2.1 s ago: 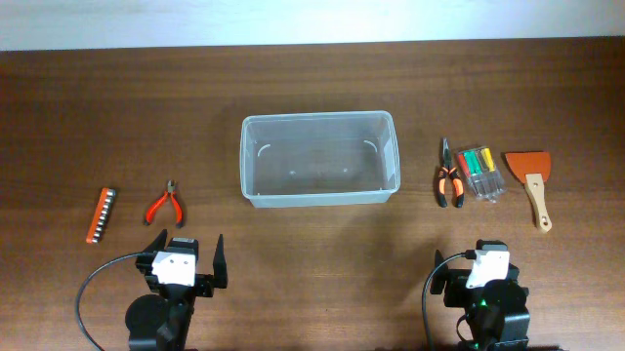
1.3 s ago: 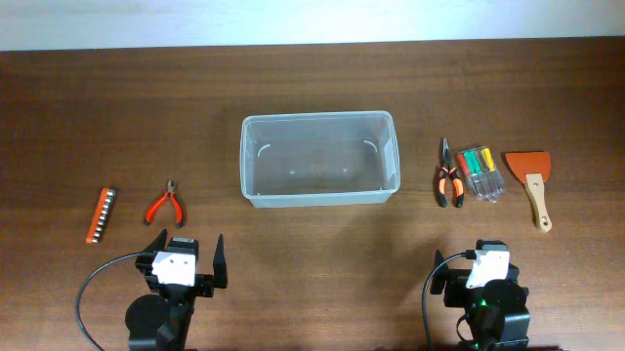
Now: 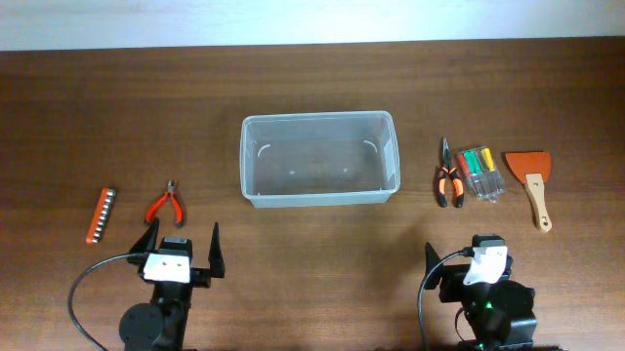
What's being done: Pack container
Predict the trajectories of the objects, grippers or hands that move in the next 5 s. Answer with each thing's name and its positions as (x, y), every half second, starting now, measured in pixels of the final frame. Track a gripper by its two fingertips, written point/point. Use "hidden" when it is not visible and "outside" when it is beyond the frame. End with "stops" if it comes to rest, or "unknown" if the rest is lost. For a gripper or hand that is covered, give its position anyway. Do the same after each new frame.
orange scraper with wooden handle: (531, 186) (531, 186) (531, 186) (531, 186) (531, 186) (532, 186) (537, 184) (537, 172) (532, 179) stops
robot's left gripper: (157, 218)/(213, 222) (150, 171)/(207, 174) (108, 119)/(165, 116) (120, 133)/(172, 130) stops
robot's right gripper: (429, 245)/(478, 241) (442, 168)/(499, 162) (492, 114)/(548, 119) (551, 146)/(599, 152) (529, 176)/(564, 181) (521, 189)/(547, 195) (530, 191)/(542, 194) (544, 145)/(554, 147) (531, 133)/(554, 137) (516, 178)/(545, 189) (513, 179)/(540, 189)

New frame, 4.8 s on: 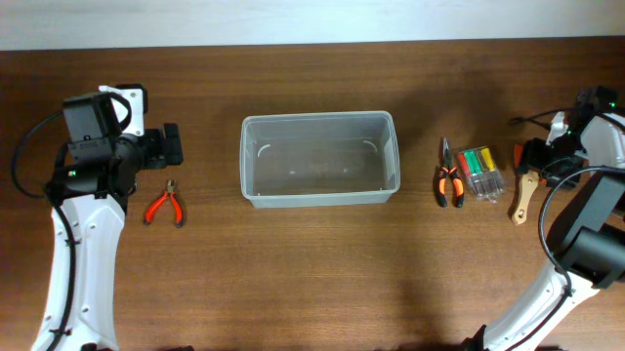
orange scraper with wooden handle: (532, 179) (534, 175) (543, 160) (373, 141) (334, 147) (337, 154) stops
robot's right gripper: (518, 173)/(546, 183) (521, 178)/(534, 183) (532, 155)/(543, 159) (354, 118)/(361, 109) (338, 156)/(337, 147) (347, 129)/(353, 102) (489, 89)/(515, 82) (473, 150)/(511, 146) (463, 152)/(498, 148) (468, 162)/(507, 154) (469, 177)/(501, 172)

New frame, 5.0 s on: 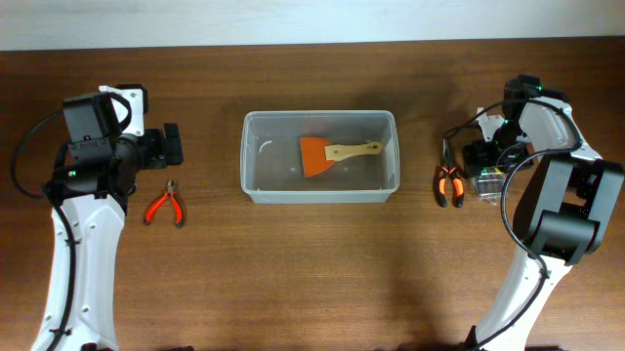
screwdriver set in clear case: (486, 175) (487, 175) (460, 137) (313, 135) (282, 152) (281, 157) stops
robot's right gripper: (469, 177)/(501, 172) (473, 177)/(498, 175) (456, 116)/(481, 112) (292, 136)/(301, 113) (282, 165)/(284, 131) (332, 136)/(358, 97) (471, 114)/(511, 120) (456, 176)/(482, 180) (459, 187)/(480, 189) (458, 182)/(468, 182) (459, 182)/(460, 182)

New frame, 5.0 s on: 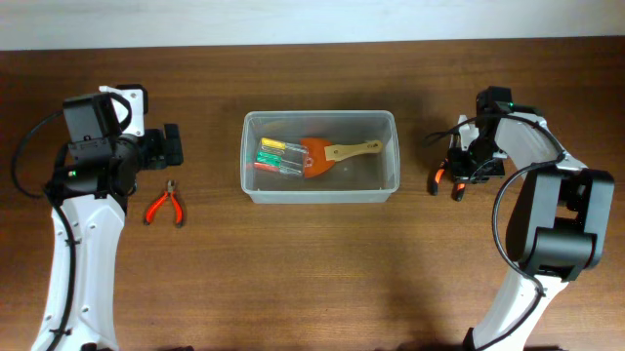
orange and black long-nose pliers: (450, 169) (453, 109) (318, 132) (295, 179) (289, 185) stops
robot's left gripper: (120, 134)/(173, 130) (120, 134)/(173, 130) (120, 134)/(173, 130) (120, 134)/(173, 130) (120, 134)/(173, 130) (120, 134)/(173, 130) (143, 168)/(191, 162) (137, 191)/(182, 195) (133, 197)/(167, 197) (135, 200)/(168, 206) (142, 196)/(160, 202)
robot's right gripper: (459, 182)/(460, 182) (459, 116)/(460, 116) (332, 129)/(332, 128) (302, 172)/(302, 172) (328, 168)/(333, 141) (470, 76)/(510, 70) (517, 116)/(562, 133) (512, 121)/(557, 138) stops

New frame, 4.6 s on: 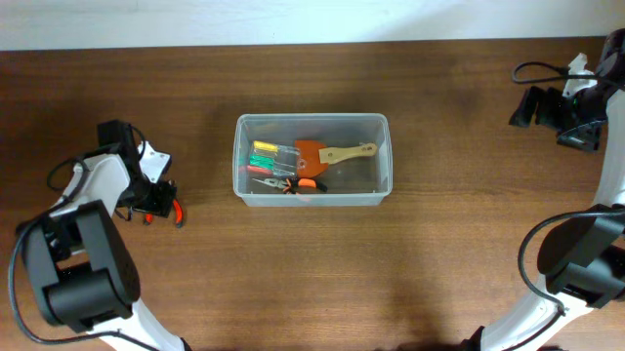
small red-handled cutters: (165, 204) (166, 203) (167, 202) (179, 197) (232, 177) (285, 156) (323, 154) (340, 178) (344, 182) stops
robot's left gripper: (134, 200)/(166, 206) (143, 196)/(159, 201) (150, 202)/(167, 208) (158, 203)/(162, 204) (140, 147)/(141, 147) (270, 89)/(271, 90) (327, 156)/(327, 156) (332, 123)/(328, 166) (176, 95)/(225, 131) (74, 200)/(121, 199) (88, 201)/(124, 205)

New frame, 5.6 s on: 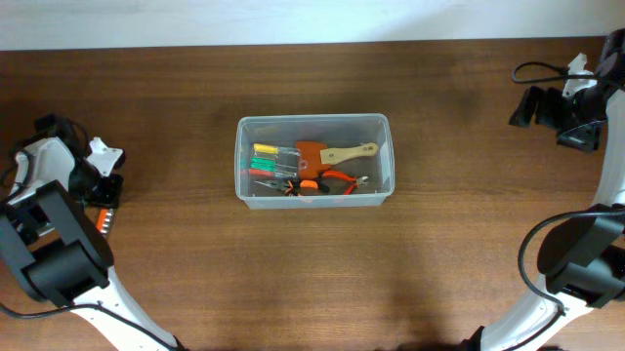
orange socket rail: (106, 211) (148, 152) hidden hidden (353, 174) stops
robot's left gripper: (110, 204)/(115, 205) (144, 150)/(150, 152) (330, 118)/(331, 124) (371, 149)/(369, 170) (306, 50)/(338, 97) (54, 74)/(121, 78) (44, 78)/(112, 79) stops
robot's right gripper: (512, 121)/(556, 138) (512, 121)/(556, 138) (512, 121)/(556, 138) (512, 121)/(556, 138) (512, 121)/(556, 138) (509, 120)/(553, 137) (434, 108)/(491, 99) (508, 185)/(593, 174) (442, 254)/(495, 245) (433, 263)/(481, 253) (433, 263)/(481, 253)

